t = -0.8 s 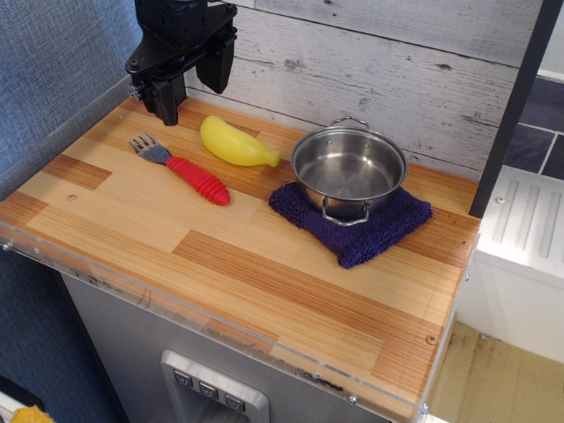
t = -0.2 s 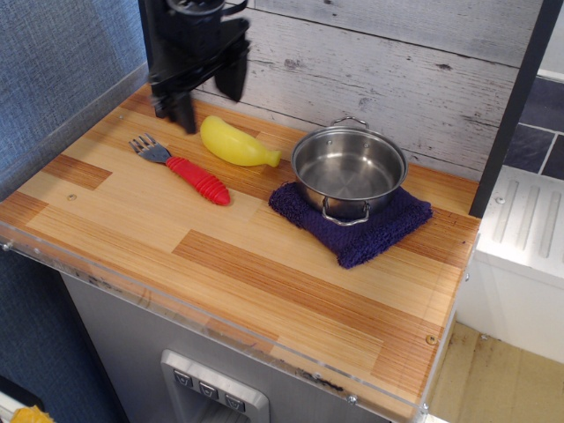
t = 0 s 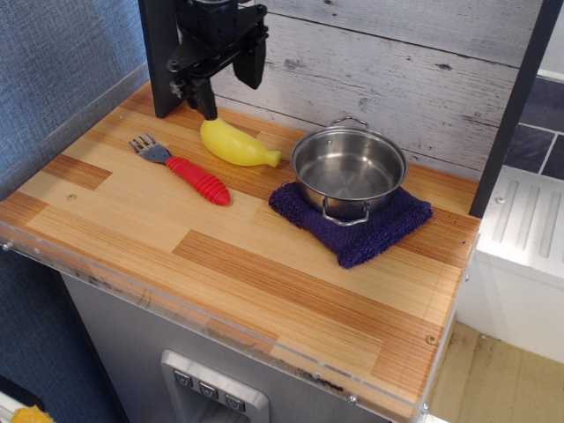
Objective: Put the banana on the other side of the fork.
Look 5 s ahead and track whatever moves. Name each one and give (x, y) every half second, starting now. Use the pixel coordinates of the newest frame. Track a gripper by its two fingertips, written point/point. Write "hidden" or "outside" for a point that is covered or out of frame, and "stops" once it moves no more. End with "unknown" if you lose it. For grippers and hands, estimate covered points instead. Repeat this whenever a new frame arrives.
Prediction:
yellow toy banana: (236, 145) (236, 145) (236, 145) (238, 145) (241, 143) (240, 131) (217, 81) (127, 118) (76, 168) (75, 200) (98, 211)
black robot gripper: (211, 118)/(254, 87) (213, 130)/(256, 104) (214, 148)/(258, 125) (216, 168)/(257, 148) (223, 163)/(258, 145) (223, 149)/(256, 131) (193, 101)/(230, 80) (102, 142)/(143, 117) (53, 194)/(94, 167) (52, 224)/(91, 197) (74, 233)/(111, 207)

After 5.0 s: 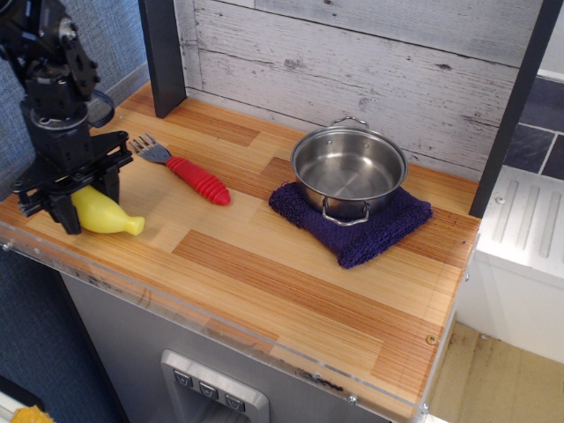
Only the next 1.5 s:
black robot gripper: (74, 233)/(111, 207) (69, 230)/(121, 200) (77, 216)/(132, 188) (90, 156)/(151, 134)

